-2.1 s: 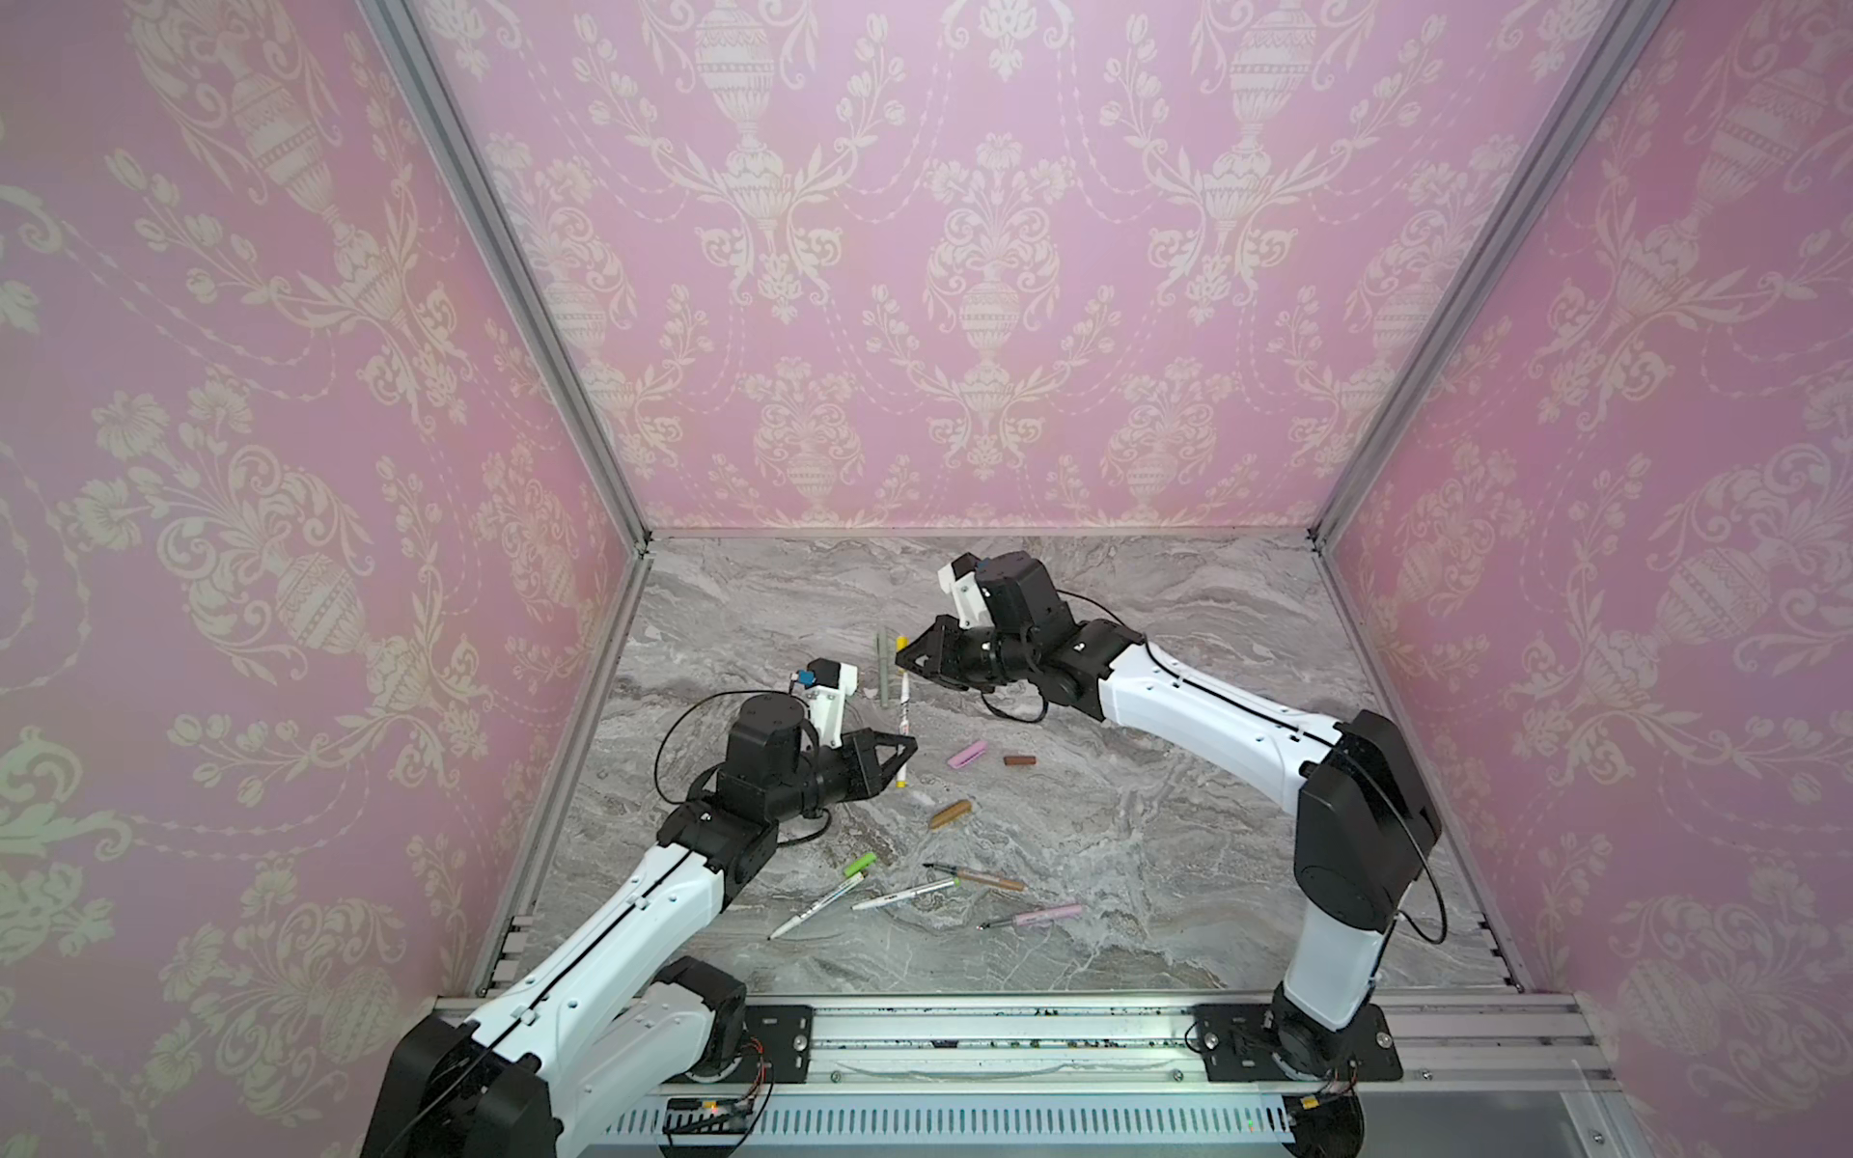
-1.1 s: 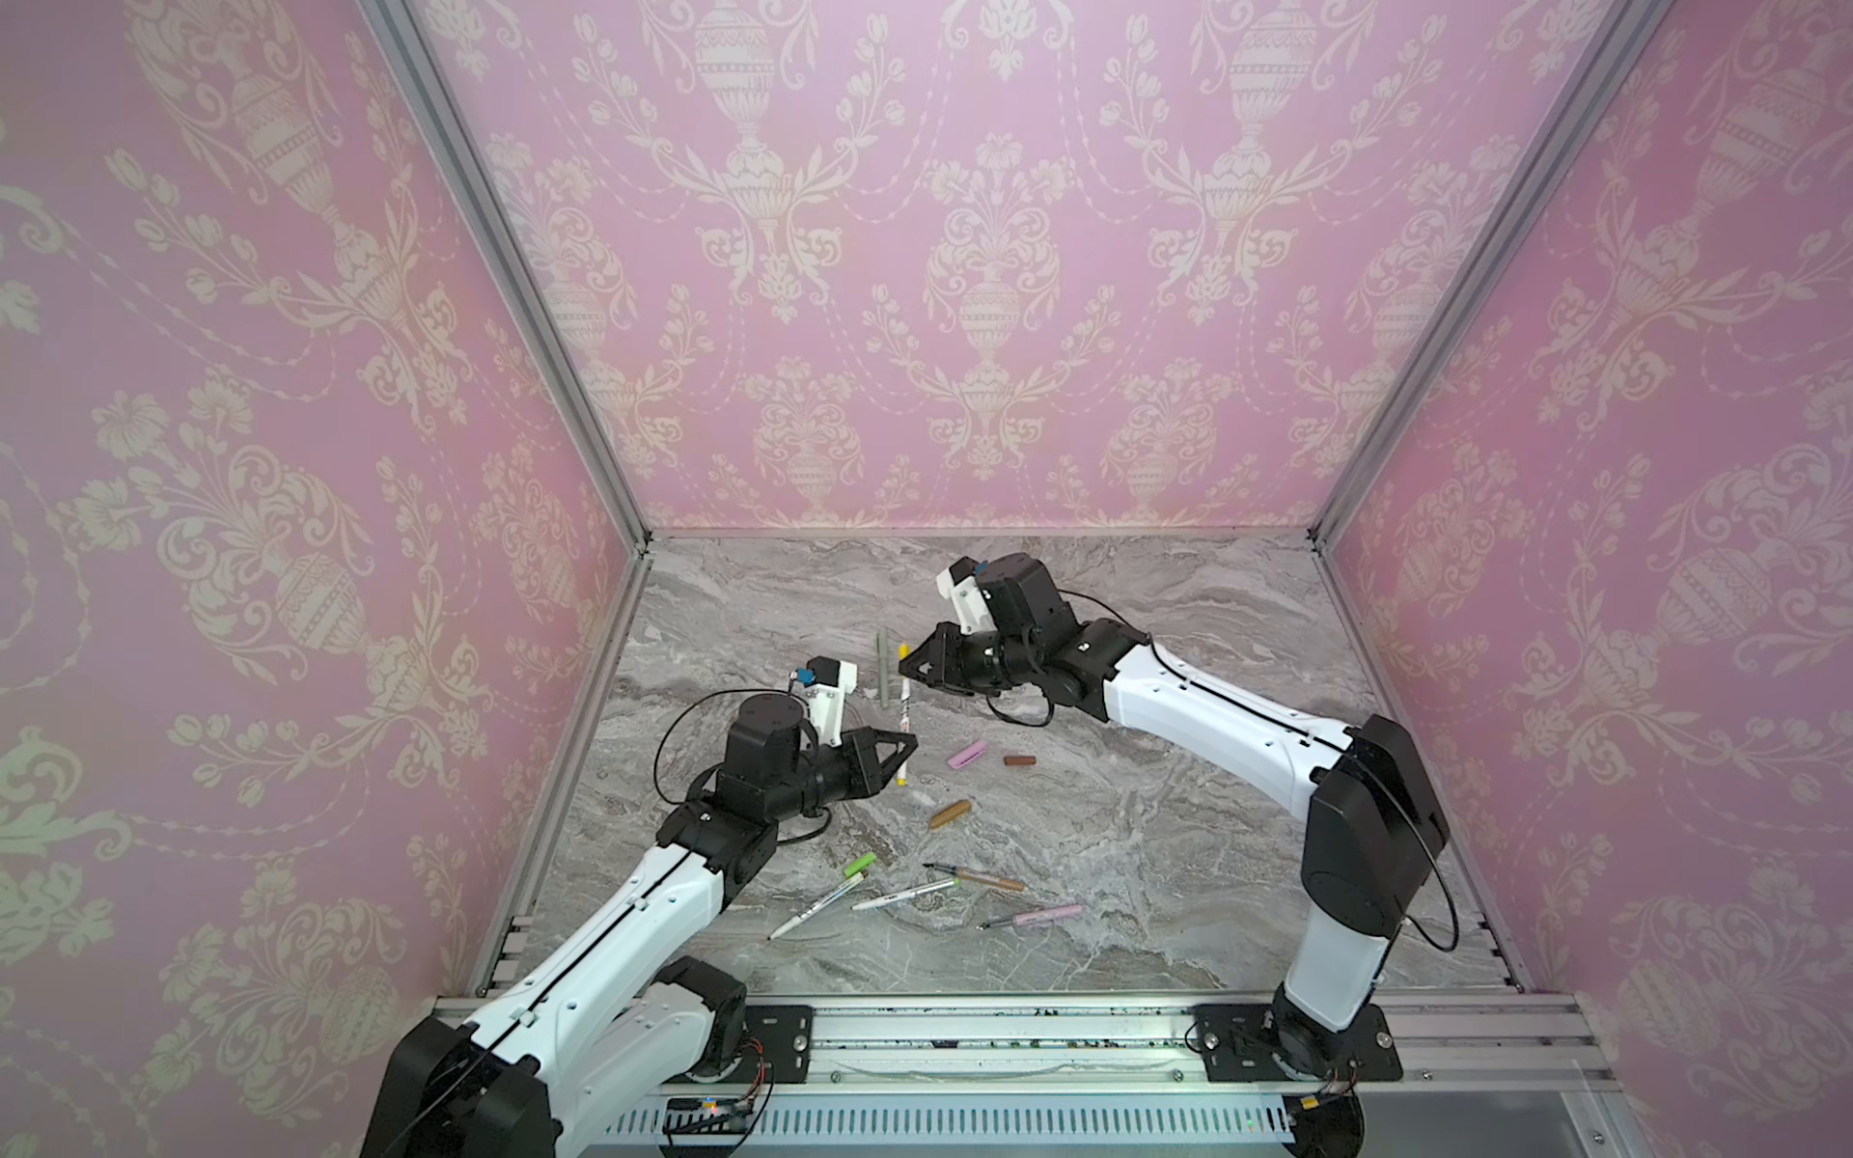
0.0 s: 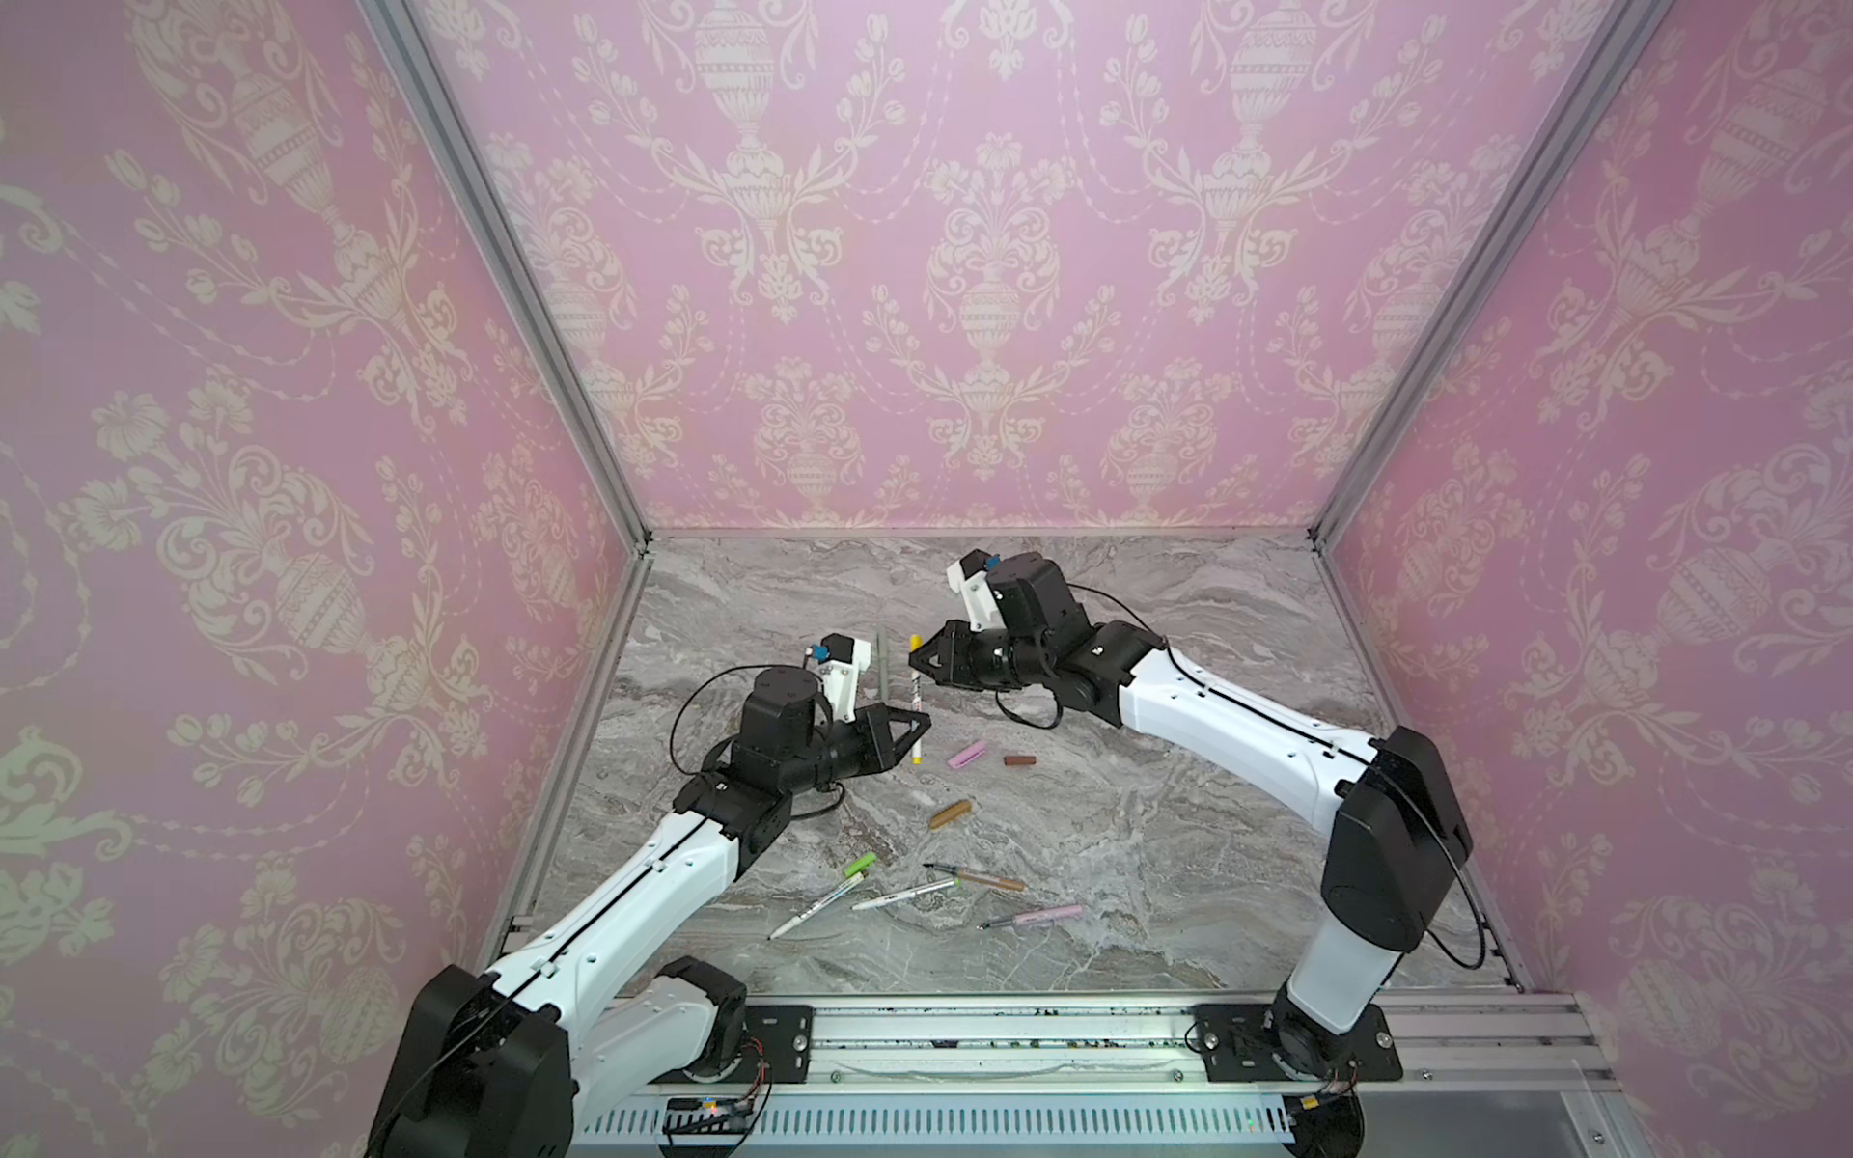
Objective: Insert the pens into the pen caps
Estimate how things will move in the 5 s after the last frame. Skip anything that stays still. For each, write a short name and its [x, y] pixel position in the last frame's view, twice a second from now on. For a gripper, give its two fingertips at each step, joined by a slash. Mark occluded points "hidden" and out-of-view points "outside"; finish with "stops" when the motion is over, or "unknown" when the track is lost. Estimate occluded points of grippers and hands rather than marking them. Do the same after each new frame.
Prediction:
white pen with yellow end: [918, 712] [916, 719] [915, 724] [917, 722] [918, 720] [916, 709] [913, 694] [906, 687] [902, 686] [915, 673] [915, 677]
robot's right gripper: [910, 662]/[915, 663] [917, 621]/[945, 628] [899, 639]/[927, 645] [895, 649]/[919, 653] [907, 653]/[911, 654] [904, 643]/[908, 643] [905, 633]/[909, 634] [907, 609]/[911, 610] [958, 576]/[983, 586] [977, 617]/[1003, 627] [980, 618]/[1006, 629]

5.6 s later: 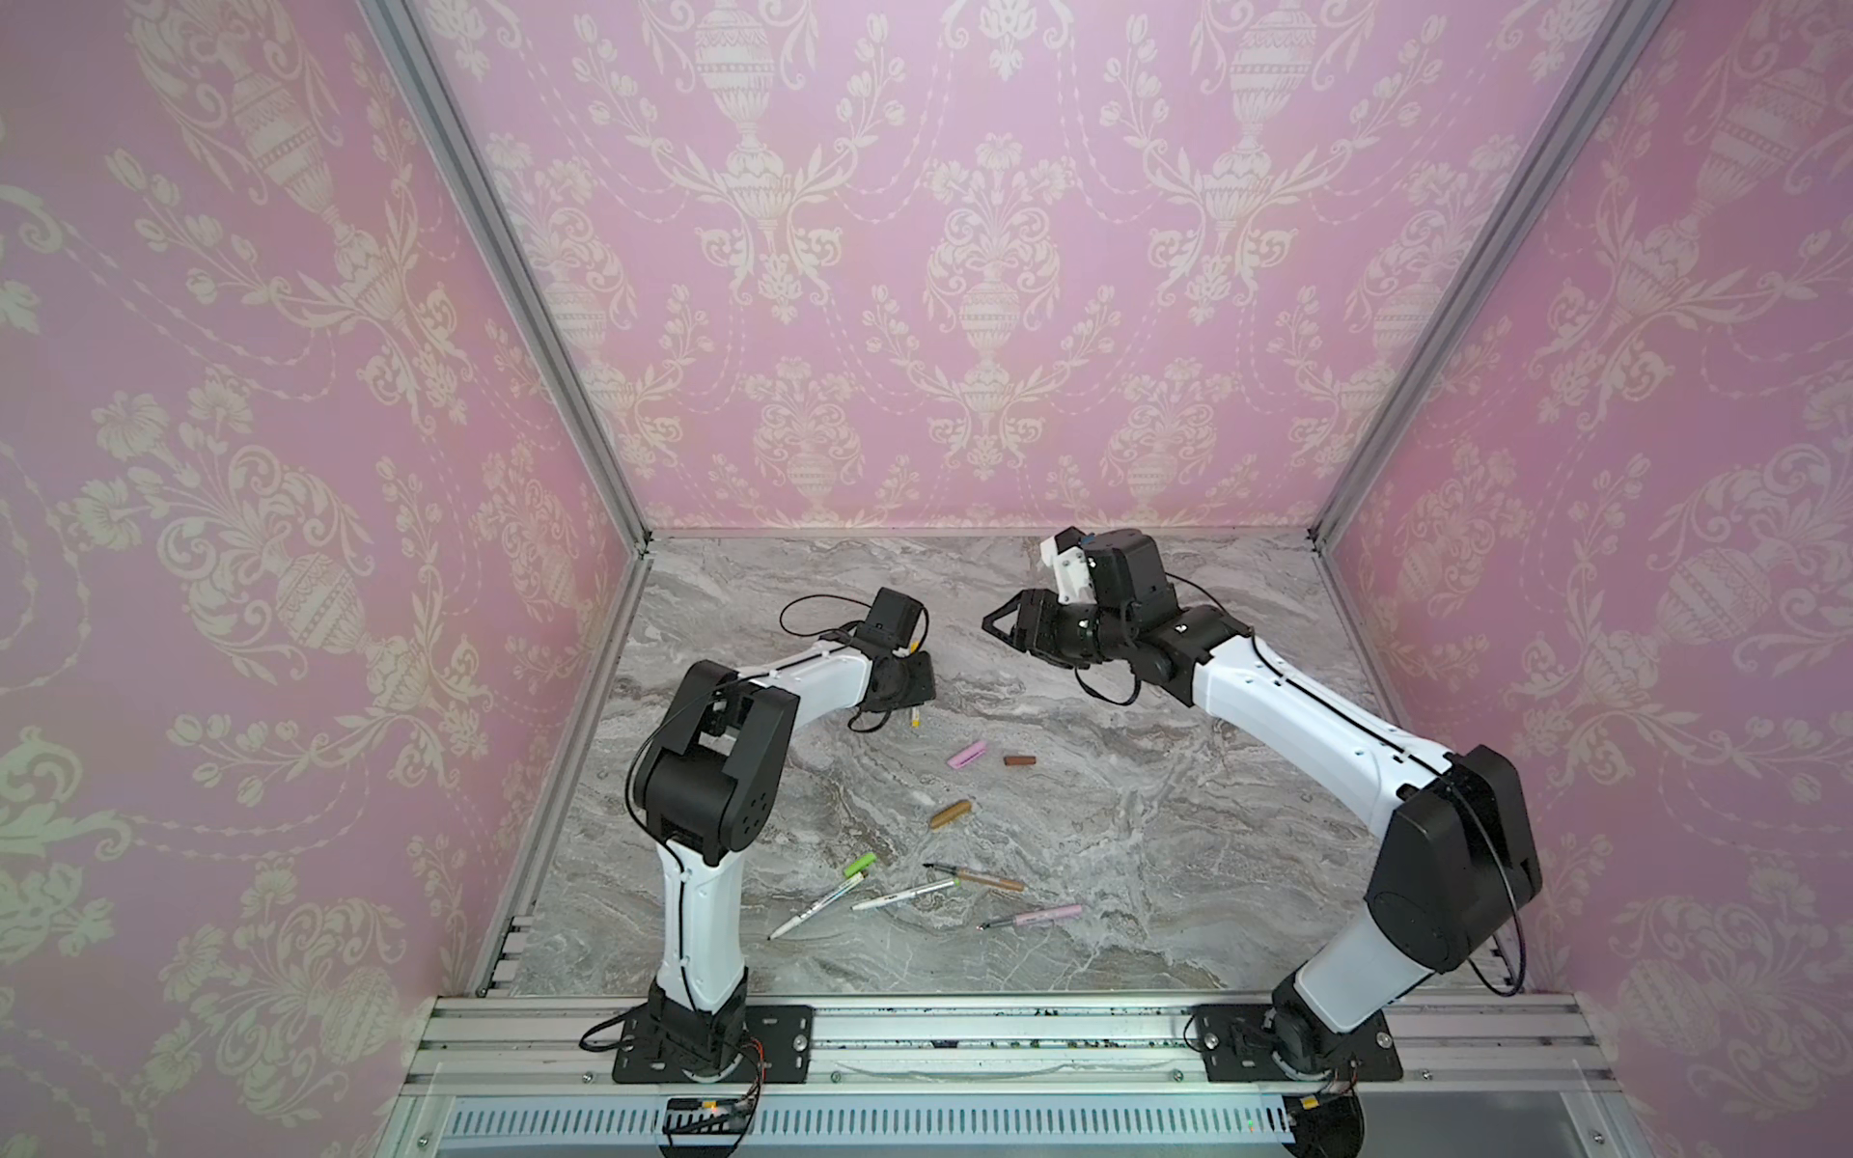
white pen with green tip: [903, 895] [903, 895] [903, 895] [903, 895] [903, 895] [903, 895] [905, 896] [906, 897] [926, 793] [936, 693] [919, 676]
robot's left gripper: [910, 692]/[919, 690] [914, 681]/[922, 679] [908, 673]/[939, 667] [841, 721]/[892, 714] [751, 792]/[803, 771] [709, 807]/[765, 778] [709, 805]/[765, 777] [709, 802]/[765, 773] [740, 745]/[801, 728] [869, 715]/[910, 723] [898, 715]/[930, 717]
robot's right gripper: [986, 622]/[1011, 633] [997, 627]/[1022, 639] [1003, 624]/[1029, 635] [970, 755]/[1006, 745] [891, 893]/[911, 850] [890, 917]/[904, 875] [896, 911]/[904, 888] [899, 902]/[901, 896] [897, 786]/[900, 781] [930, 676]/[934, 676] [912, 661]/[915, 662]

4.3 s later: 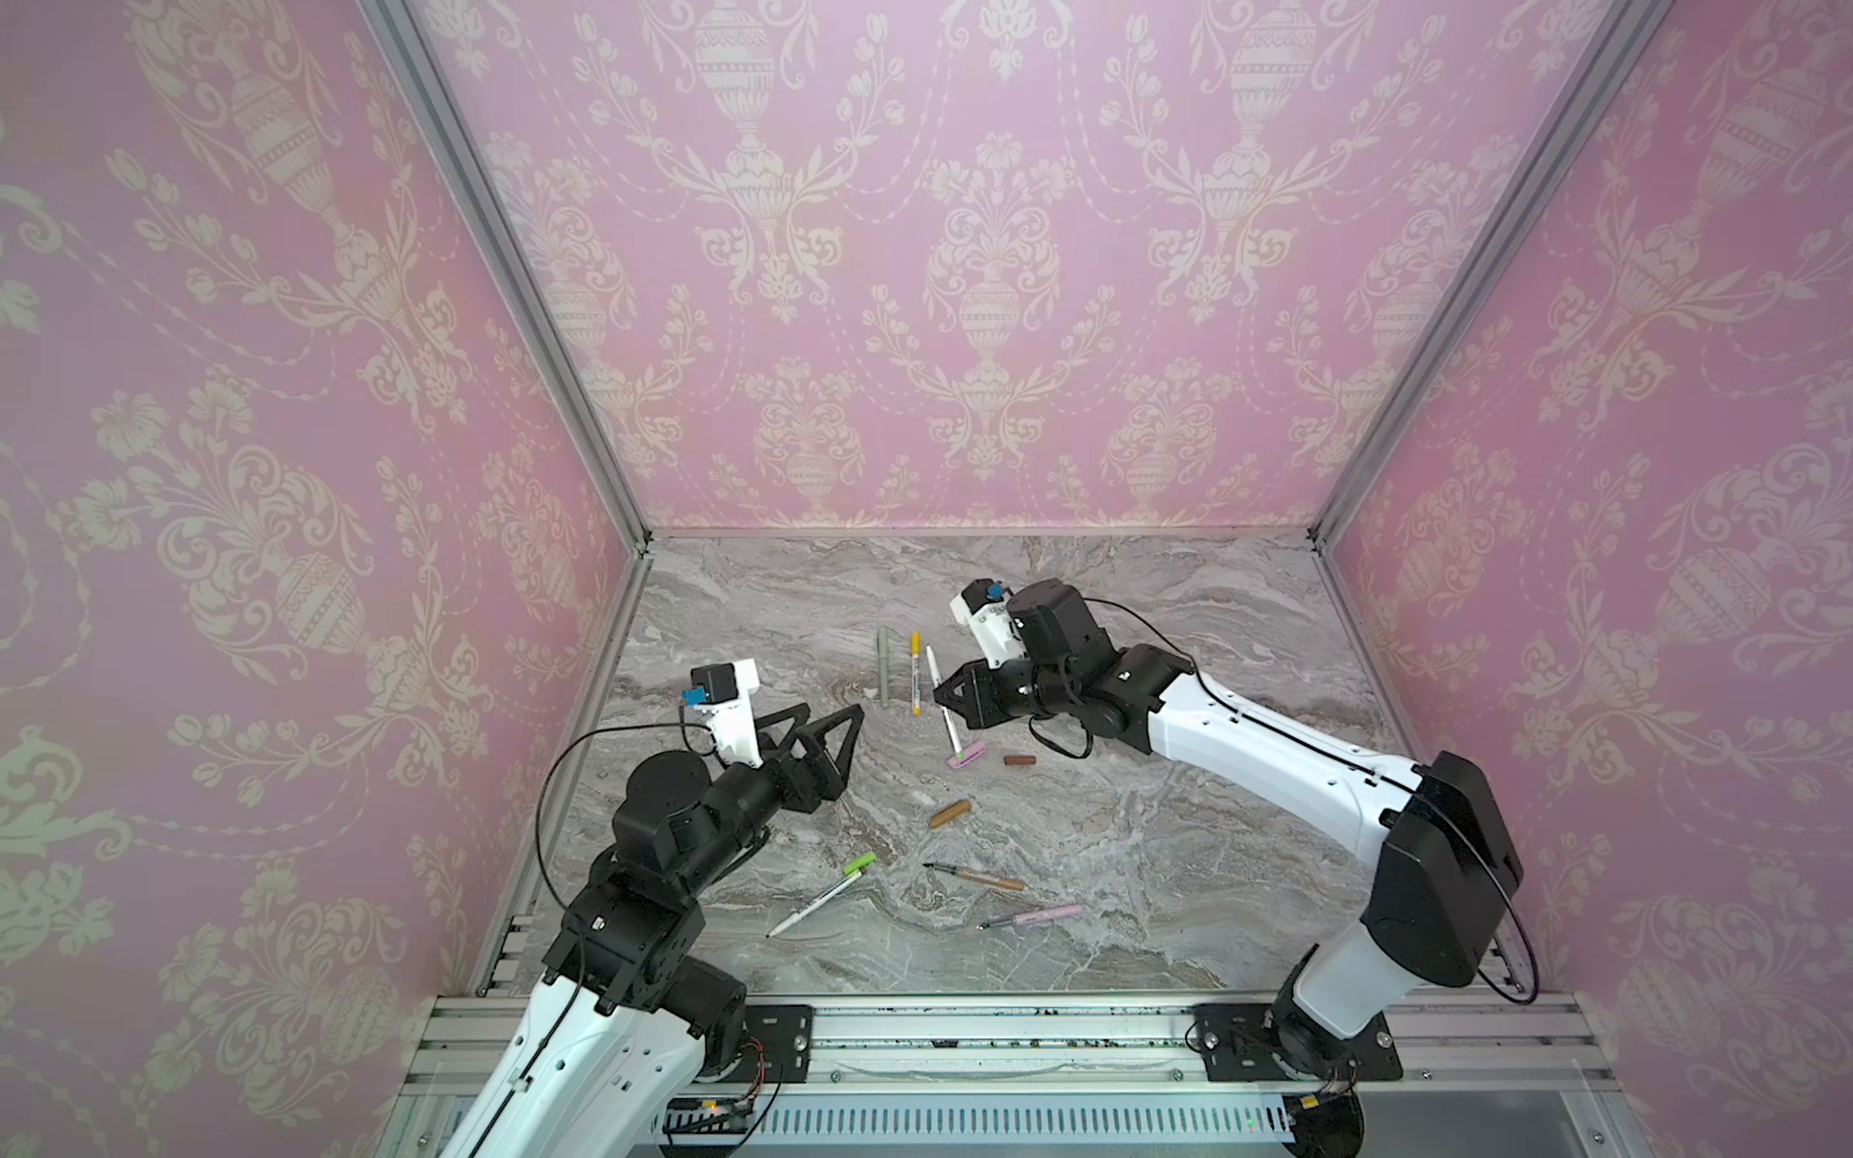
white pen with green tip: [944, 701] [927, 684] [912, 669] [900, 670] [808, 681] [721, 708] stops
robot's left gripper: [809, 710]/[861, 712] [891, 717]/[926, 723] [906, 709]/[931, 710] [917, 702]/[921, 702] [803, 710]/[810, 708] [729, 740]/[737, 737] stops
robot's right gripper: [935, 697]/[940, 696] [916, 664]/[919, 665] [907, 666]/[910, 667] [907, 665]/[909, 666] [890, 699]/[918, 697] [870, 877]/[894, 838] [855, 893]/[887, 864] [819, 884]/[860, 881] [832, 871]/[872, 871] [828, 848]/[856, 848] [840, 842]/[851, 840]

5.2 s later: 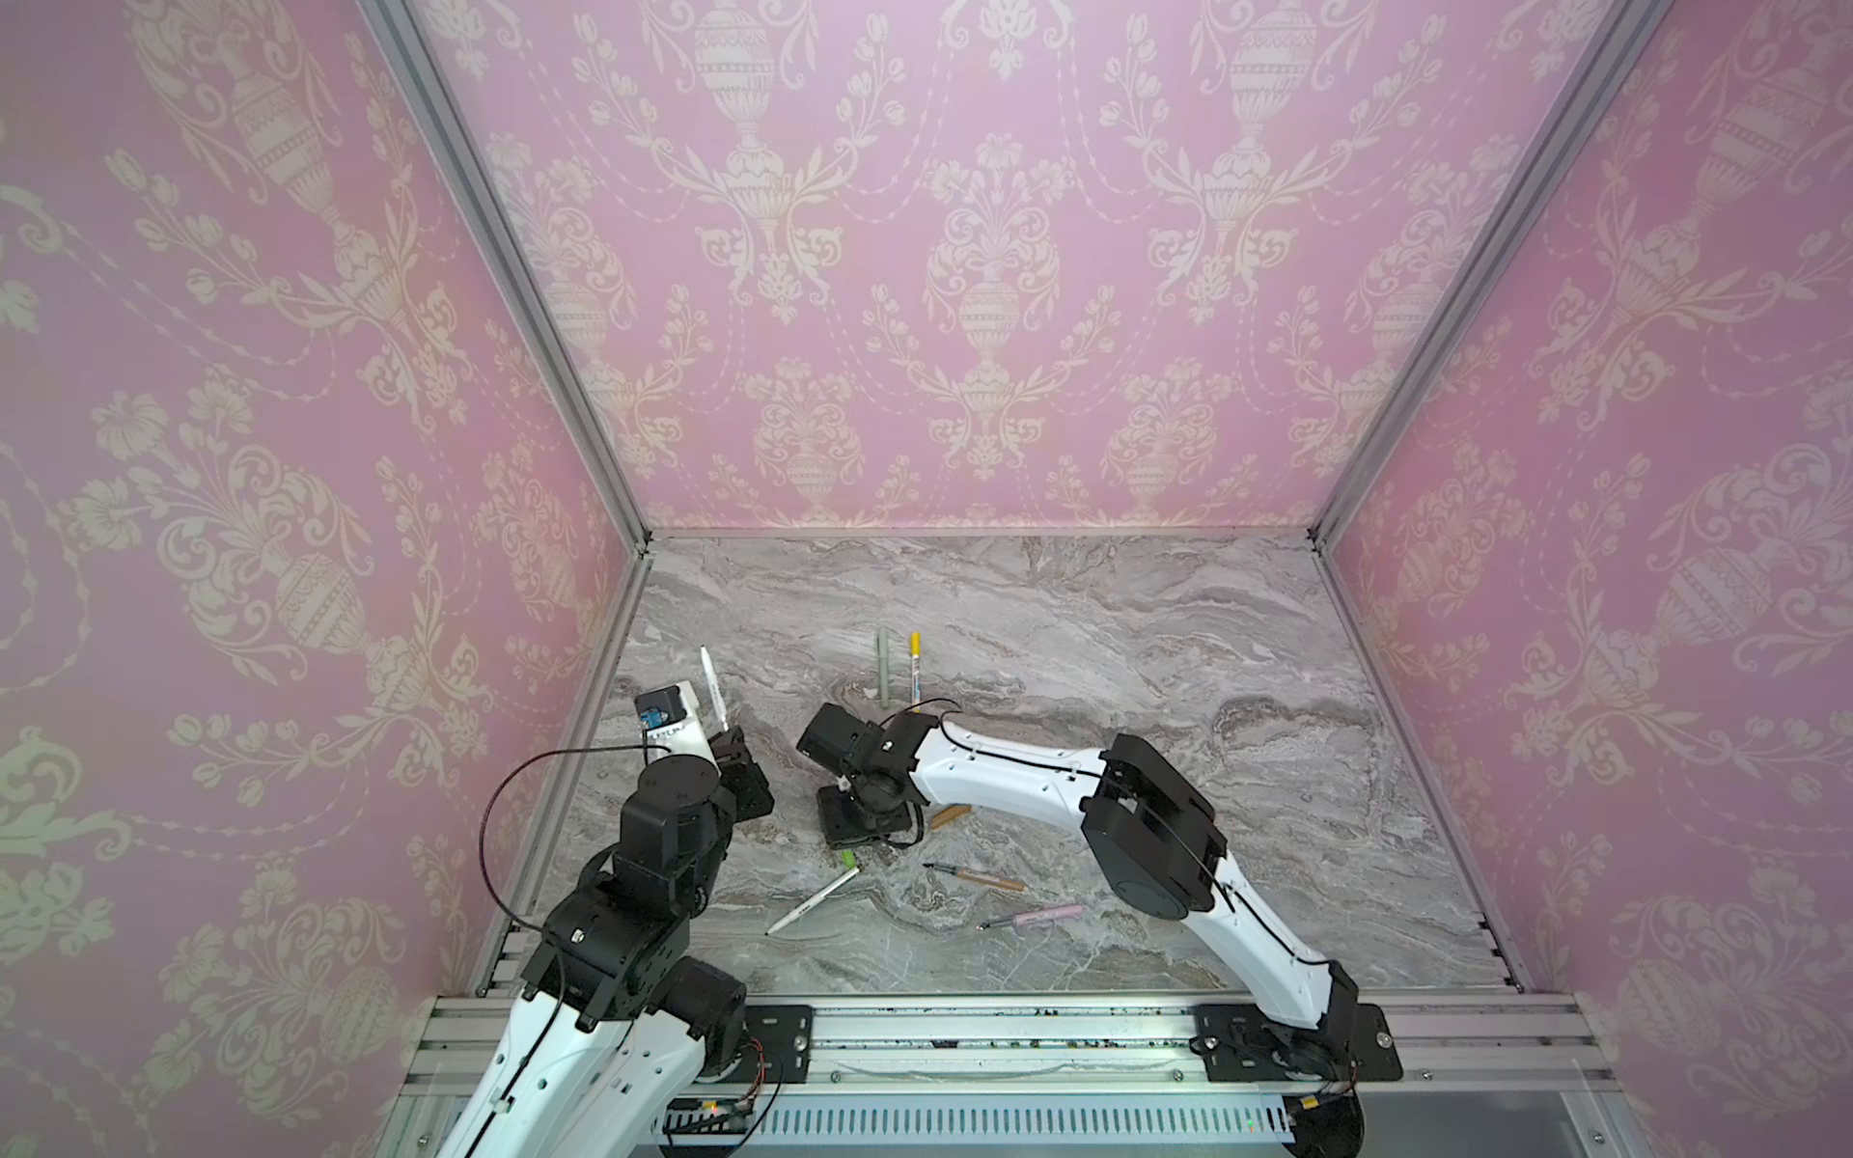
white pen with green tip: [718, 703] [718, 703] [715, 703] [823, 710] [881, 712] stops
green pen cap: [845, 857] [845, 854] [854, 845] [924, 713] [932, 658] [914, 648] [909, 646] stops
robot's left gripper: [732, 735]/[740, 733] [731, 735]/[739, 733] [729, 735]/[737, 732] [825, 735]/[832, 734] [890, 745]/[896, 746] stops
robot's right gripper: [842, 838]/[849, 837] [840, 831]/[849, 828] [846, 817]/[851, 816] [930, 672]/[935, 673] [929, 632]/[933, 634] [911, 626]/[915, 628] stops

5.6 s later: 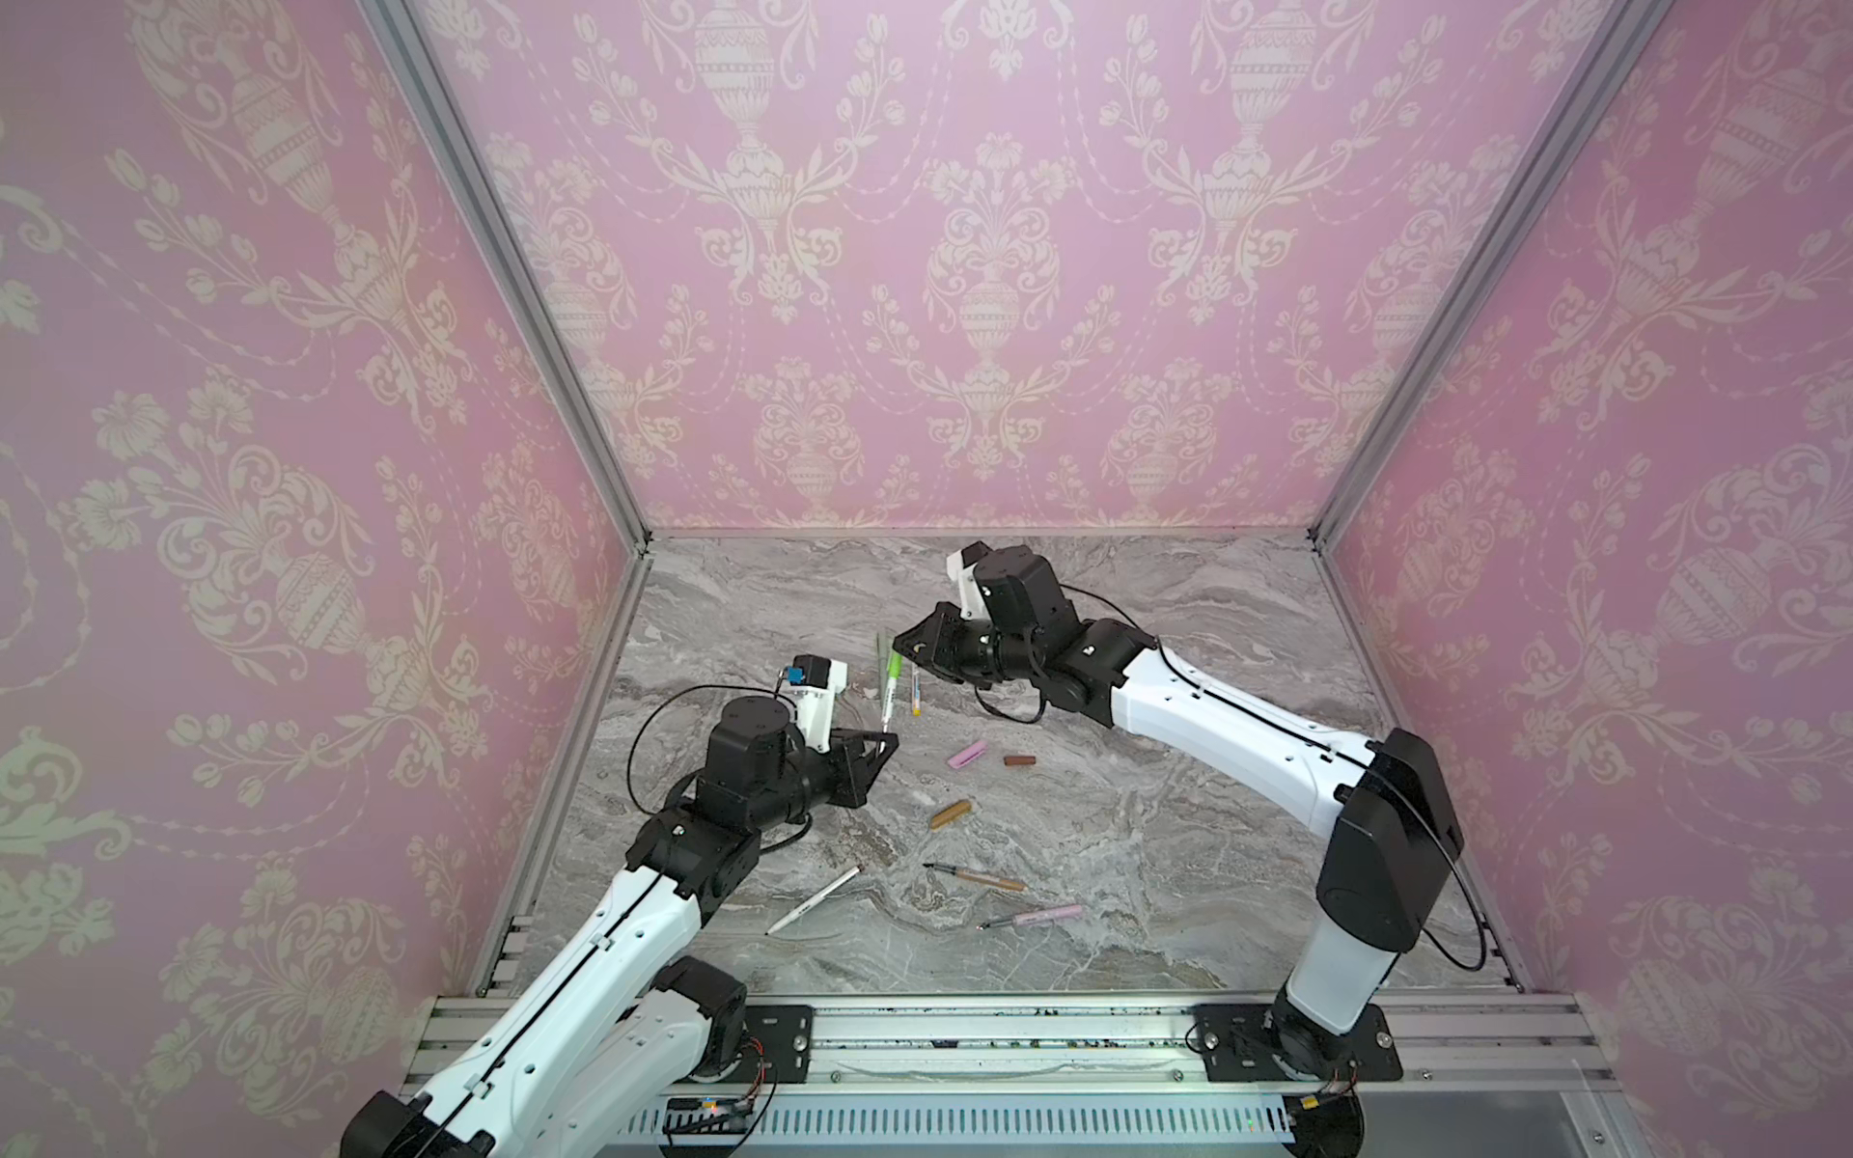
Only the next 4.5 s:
robot's right gripper: [894, 645]/[899, 647] [886, 654]/[911, 664] [888, 616]/[912, 625] [884, 628]/[909, 637] [884, 639]/[902, 644] [891, 646]/[896, 647] [892, 649]/[897, 650] [884, 658]/[890, 658] [891, 634]/[896, 635] [948, 585]/[972, 595]

